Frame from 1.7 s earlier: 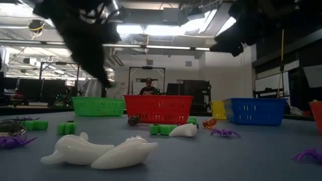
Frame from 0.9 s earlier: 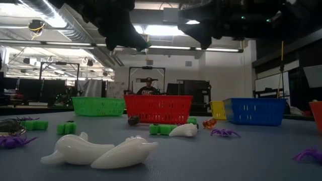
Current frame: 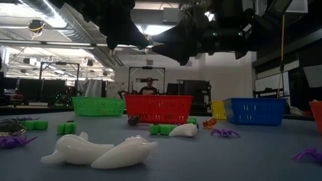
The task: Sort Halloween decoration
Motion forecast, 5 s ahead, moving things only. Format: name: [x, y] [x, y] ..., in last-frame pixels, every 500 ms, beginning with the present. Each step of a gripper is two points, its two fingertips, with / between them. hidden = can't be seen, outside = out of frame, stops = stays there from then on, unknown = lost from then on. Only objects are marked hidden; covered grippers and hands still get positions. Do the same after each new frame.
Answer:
green toy figure: [148, 43] [149, 43] [149, 43] [150, 44] [150, 44] [149, 44] [149, 44] [149, 44] [150, 43] [151, 41] [164, 43]
robot's right gripper: [152, 36]/[152, 47] [151, 38]/[151, 48] [151, 38]/[151, 48] [152, 37]/[151, 47] [152, 34]/[151, 45] [152, 32]/[151, 43] [152, 34]/[151, 41] [152, 38]/[151, 39] [152, 38]/[151, 39] [152, 36]/[152, 37] [166, 36]/[166, 37]

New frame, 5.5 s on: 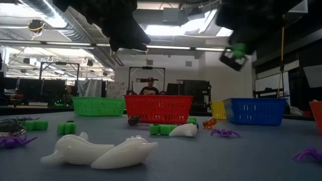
robot's left gripper: [148, 49]/[149, 41] [148, 49]/[149, 41] [148, 49]/[149, 41] [148, 49]/[149, 41] [148, 49]/[149, 41] [147, 46]/[148, 38] [140, 32]/[136, 22] [138, 30]/[133, 19] stops
robot's right gripper: [235, 42]/[234, 44] outside outside outside outside outside outside outside outside/[297, 55] outside/[266, 15] outside/[295, 23]

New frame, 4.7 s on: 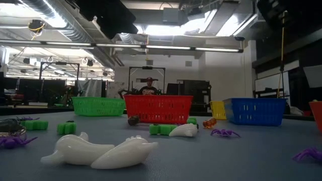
purple toy spider: [310, 155] [310, 155] [310, 155] [310, 155] [310, 155] [311, 156] [313, 160] [314, 164] [306, 147] [298, 131] [271, 79]
robot's right gripper: outside outside/[293, 55] outside/[303, 107] outside/[277, 126] outside/[292, 137] outside/[295, 163] outside/[321, 175] outside/[313, 166] [313, 151]/[286, 143] [310, 142]/[285, 135] [269, 62]/[259, 60]

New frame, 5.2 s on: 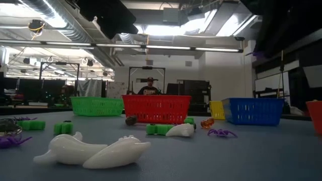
purple toy spider: [258, 55] [249, 73] [242, 83] [241, 84] [241, 84] hidden hidden hidden hidden hidden hidden
robot's left gripper: [139, 31]/[134, 20] [139, 31]/[134, 20] [139, 31]/[134, 20] [139, 31]/[134, 20] [139, 31]/[134, 20] [139, 31]/[134, 20] [139, 31]/[134, 20] [148, 31]/[141, 18] [180, 54]/[177, 40] [197, 105]/[198, 106] [186, 127]/[187, 132]
robot's right gripper: [262, 55]/[255, 53] [252, 74]/[249, 72] [245, 81]/[243, 79] [245, 83]/[242, 81] [245, 83]/[242, 81] [246, 84]/[241, 81] [248, 86]/[240, 79] [246, 85]/[238, 79] [243, 85]/[236, 79] stops

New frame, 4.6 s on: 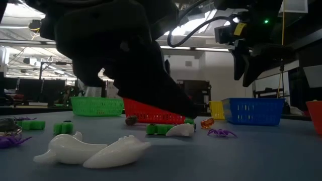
white toy ghost: [181, 130] [181, 130] [181, 130] [182, 130] [184, 129] [186, 128] [191, 119] hidden hidden hidden hidden
robot's left gripper: [194, 108]/[195, 111] [185, 130]/[187, 135] [183, 136]/[184, 141] [182, 137]/[183, 142] [183, 137]/[184, 140] [184, 137]/[185, 139] [189, 132]/[190, 134] [213, 92]/[215, 90] [231, 51]/[234, 50] [220, 49]/[222, 48] [220, 70]/[222, 70]
robot's right gripper: [243, 85]/[235, 79] [241, 85]/[234, 79] [239, 85]/[232, 79] [239, 85]/[232, 79] [239, 85]/[232, 79] [239, 85]/[232, 79] [240, 85]/[233, 79] [242, 58]/[237, 56] [247, 36]/[242, 37] stops

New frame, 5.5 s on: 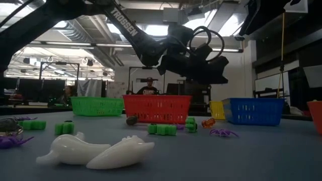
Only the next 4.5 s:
robot's left gripper: [224, 79]/[226, 79] [220, 80]/[226, 80] [215, 68]/[222, 66] [181, 48]/[184, 44] [131, 36]/[128, 27] [25, 60]/[3, 48] outside outside outside outside

